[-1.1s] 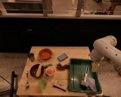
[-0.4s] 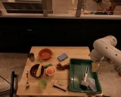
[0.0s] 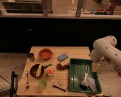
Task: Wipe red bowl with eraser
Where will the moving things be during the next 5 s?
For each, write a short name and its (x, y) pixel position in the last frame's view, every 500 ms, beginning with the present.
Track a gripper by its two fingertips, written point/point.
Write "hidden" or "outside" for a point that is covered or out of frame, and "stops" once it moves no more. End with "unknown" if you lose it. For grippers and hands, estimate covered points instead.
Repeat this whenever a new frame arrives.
robot's right gripper: (94, 71)/(91, 58) (93, 72)/(90, 59) (92, 75)/(88, 61) (90, 78)/(85, 63) (89, 81)/(83, 66) (86, 84)/(79, 69) (83, 87)/(76, 71) (79, 90)/(72, 74) (75, 93)/(69, 76) (72, 94)/(67, 79) (70, 94)/(67, 81)

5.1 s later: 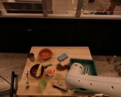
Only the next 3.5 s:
robot's right gripper: (70, 94)/(67, 81) (70, 96)/(66, 80) (67, 96)/(64, 79) (64, 94)/(63, 78) (61, 92)/(63, 77) (59, 91)/(63, 77) (59, 90)/(63, 77) (58, 89)/(60, 80)

